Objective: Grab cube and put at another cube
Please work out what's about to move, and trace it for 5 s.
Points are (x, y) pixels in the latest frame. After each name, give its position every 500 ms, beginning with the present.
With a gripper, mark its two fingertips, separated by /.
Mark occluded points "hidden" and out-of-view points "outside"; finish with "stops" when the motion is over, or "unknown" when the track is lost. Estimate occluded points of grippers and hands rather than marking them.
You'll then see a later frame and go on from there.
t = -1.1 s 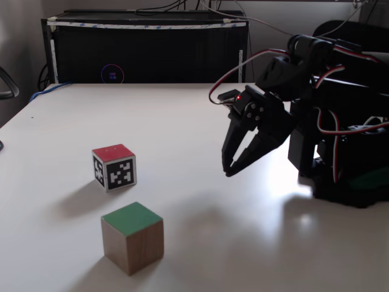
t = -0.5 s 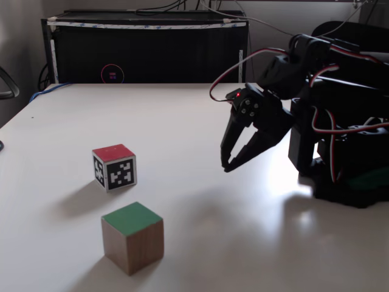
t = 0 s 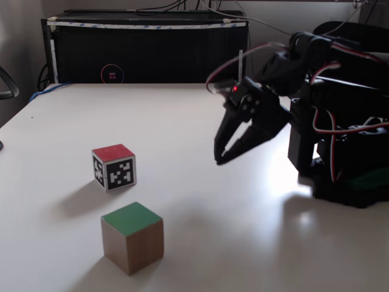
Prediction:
wooden cube with green top: (132, 237) (132, 237) (132, 237) (132, 237) (132, 237) (132, 237) (133, 237) (131, 223) (128, 180) (129, 119) (132, 98)
gripper: (218, 164)/(218, 164) (202, 140)/(178, 131) (190, 139)/(147, 138) (176, 185)/(125, 209) (158, 205)/(106, 238) (162, 220)/(116, 255) (155, 238)/(115, 269) (149, 238)/(118, 260) (143, 192)/(105, 203) (144, 127)/(107, 126) (149, 107)/(117, 104)

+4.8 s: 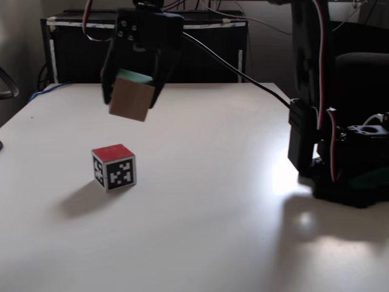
wooden cube with green top: (132, 95) (130, 103) (118, 121) (117, 128) (115, 133) (112, 134) stops
gripper: (147, 110)/(114, 107) (146, 117)/(114, 115) (135, 133)/(104, 133) (134, 137)/(104, 137) (132, 145)/(102, 145) (130, 148)/(97, 148) (129, 148)/(83, 148) (135, 117)/(82, 111) (197, 59)/(155, 35) (209, 93)/(195, 76) (210, 148)/(210, 148)

